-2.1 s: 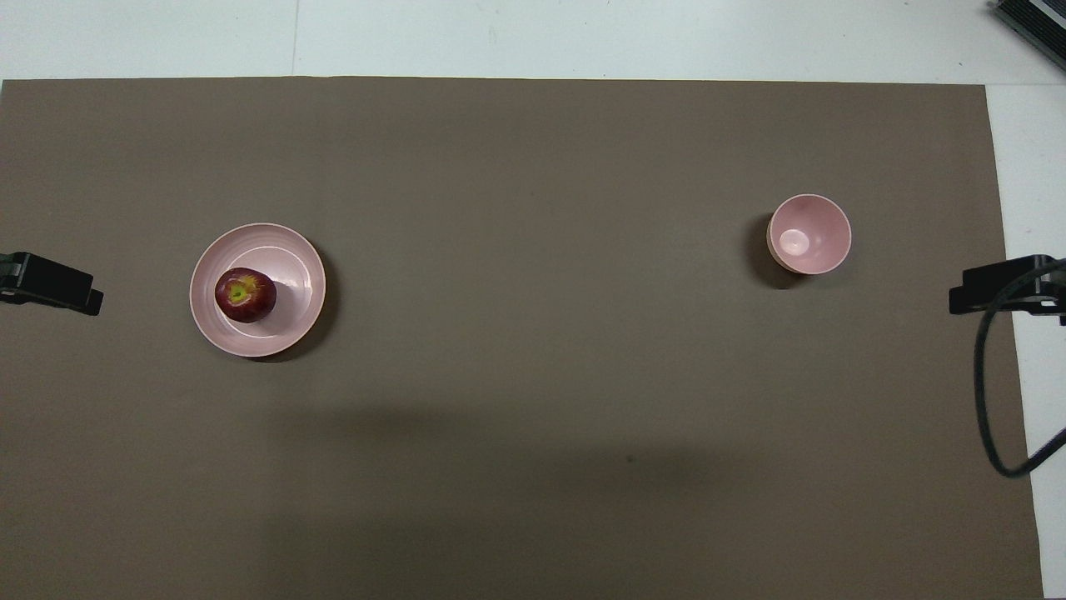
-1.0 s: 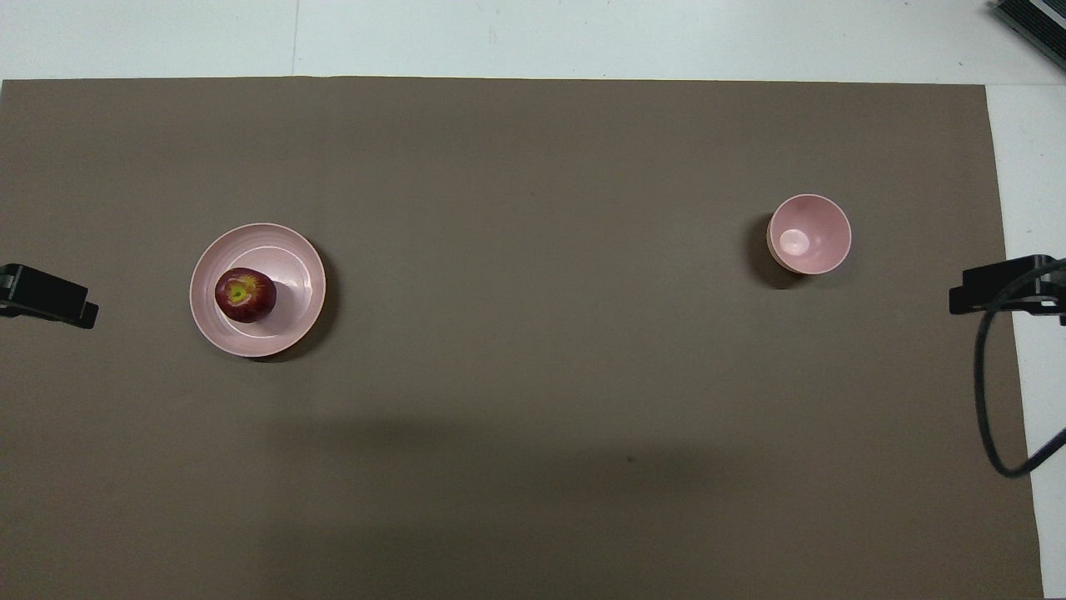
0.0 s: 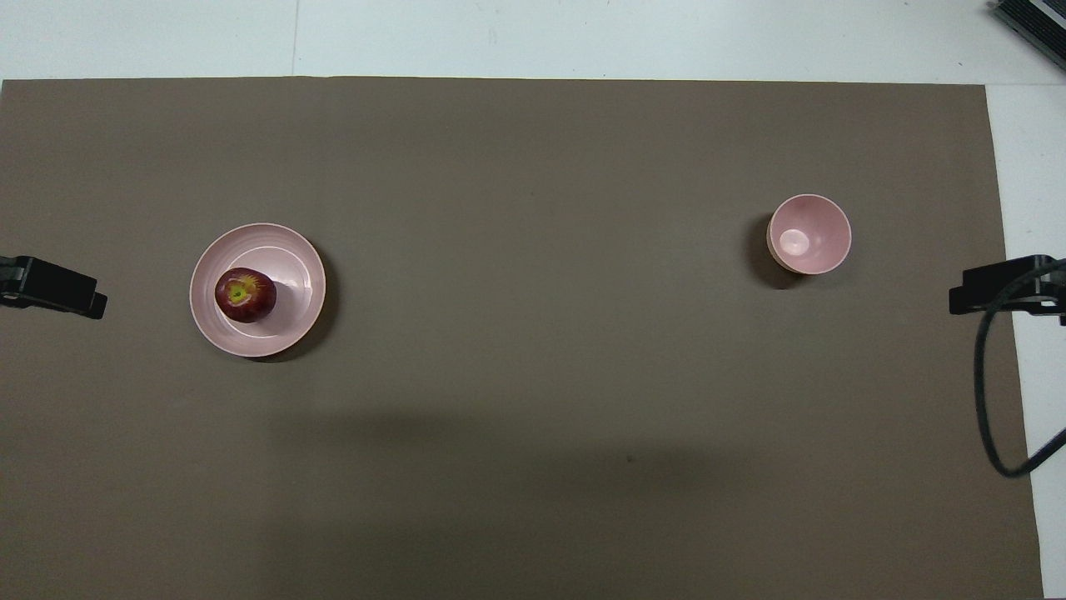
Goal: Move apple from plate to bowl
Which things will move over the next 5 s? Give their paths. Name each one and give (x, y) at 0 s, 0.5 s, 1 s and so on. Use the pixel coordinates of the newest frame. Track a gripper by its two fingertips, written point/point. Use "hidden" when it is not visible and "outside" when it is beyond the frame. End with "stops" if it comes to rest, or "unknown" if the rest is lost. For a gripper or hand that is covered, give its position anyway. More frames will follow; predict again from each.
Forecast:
red apple: (245, 295) (245, 295) (245, 295) (245, 295) (245, 295) (245, 295) (245, 292) (239, 274) (225, 247) (259, 221) (286, 218)
robot's left gripper: (93, 306)/outside (146, 269)/(59, 265) (213, 267)/(138, 263) (244, 281)/(176, 278) (254, 280)/(187, 276) (268, 294)/(205, 290) (278, 293)/(221, 290) (264, 272)/(213, 270) (252, 247)/(197, 244) (288, 221)/(233, 216) (313, 212)/(262, 217)
robot's right gripper: (1058, 314)/(958, 303) (1058, 314)/(958, 303) (1058, 315)/(957, 303) (1058, 315)/(957, 303) (1058, 315)/(957, 303) (1058, 315)/(957, 303) (1058, 315)/(957, 303) (1058, 315)/(957, 303) (1058, 315)/(957, 303) (1042, 312)/(945, 300) (966, 303)/(882, 281)

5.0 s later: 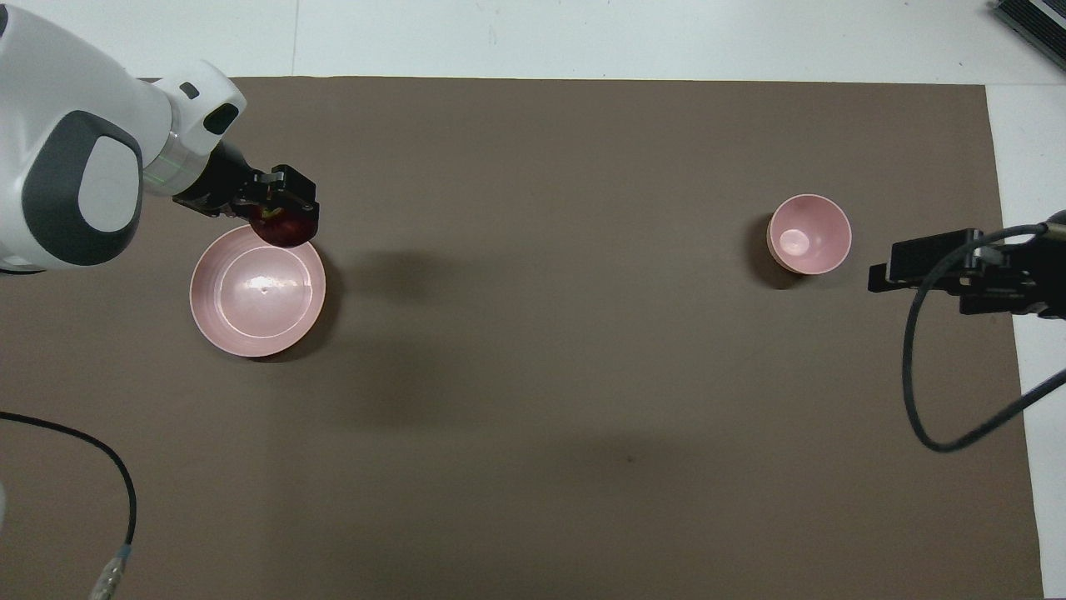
red apple: (285, 217) (344, 255) (433, 273) (510, 290) (571, 298) (617, 323) (654, 344) (669, 357) (673, 362) stops
robot's left gripper: (312, 211)/(261, 216) (365, 240)/(319, 262) (455, 247)/(416, 293) (530, 263)/(496, 325) (599, 264)/(571, 335) (643, 289)/(612, 361) (673, 307)/(642, 381) (690, 323)/(657, 397) (692, 326)/(658, 400) (694, 327)/(656, 407) (669, 319)/(626, 402)
robot's right gripper: (968, 303)/(884, 281) (852, 289)/(779, 270) (771, 271)/(715, 241) (708, 281)/(665, 260) (680, 331)/(650, 333) (681, 323)/(663, 325) (665, 331)/(658, 329) (666, 335)/(662, 327) (656, 347)/(652, 329) stops

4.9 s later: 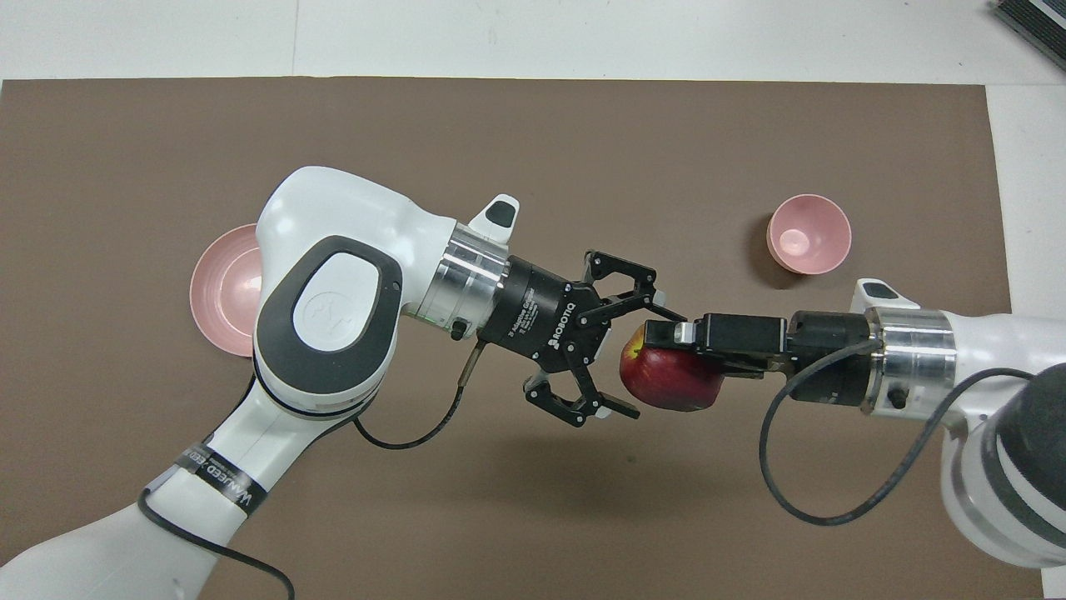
red apple: (673, 365) (688, 362) (740, 324) (821, 276) (848, 246) (833, 234) (819, 224) (807, 232) stops
robot's left gripper: (680, 322)/(637, 407) (602, 301)/(557, 368) (498, 273)/(449, 326) (382, 237)/(322, 267) (291, 218)/(225, 226) (220, 241)/(139, 241) (152, 259)/(56, 252) (130, 260)/(32, 255) (130, 261)/(33, 256) (115, 261)/(16, 257) (116, 261)/(17, 258)
robot's right gripper: (652, 348)/(649, 332) (664, 350)/(655, 336) (728, 315)/(698, 303) (823, 267)/(777, 262) (866, 234)/(814, 237) (855, 209)/(804, 213) (844, 214)/(794, 217) (848, 215)/(790, 219) (863, 205)/(803, 207) (908, 182)/(840, 173) (983, 217)/(899, 198)

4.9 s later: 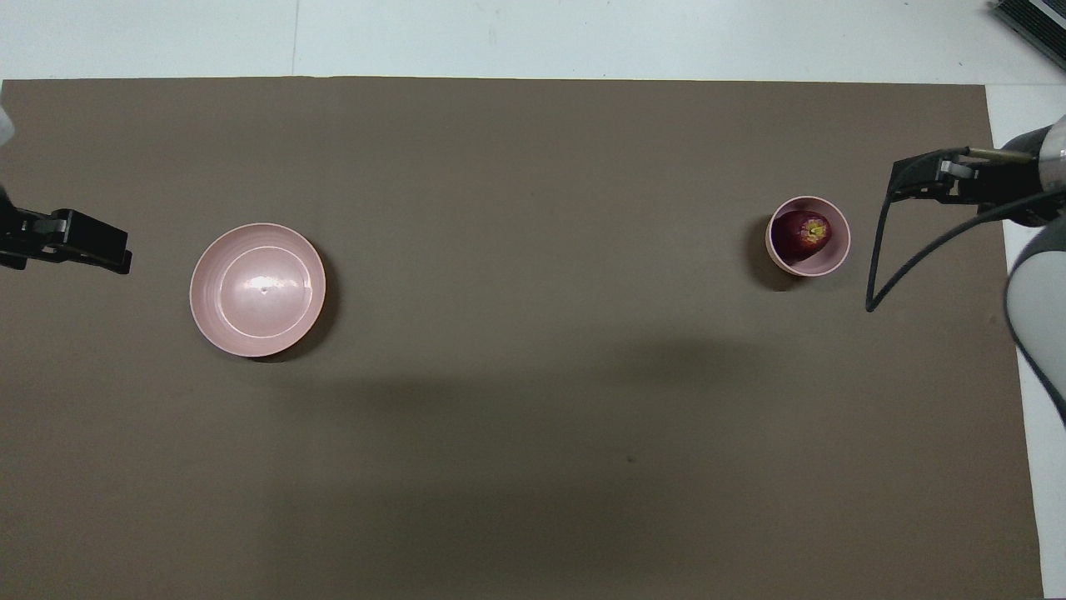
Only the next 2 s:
robot's left gripper: (119, 261)/(19, 258) (96, 274)/outside (91, 314)/outside (79, 310)/outside (79, 294)/outside
robot's right gripper: (974, 211)/(892, 193) (1034, 269)/(942, 246) (1026, 275)/(934, 252) (1011, 284)/(918, 263) (1009, 292)/(915, 278)

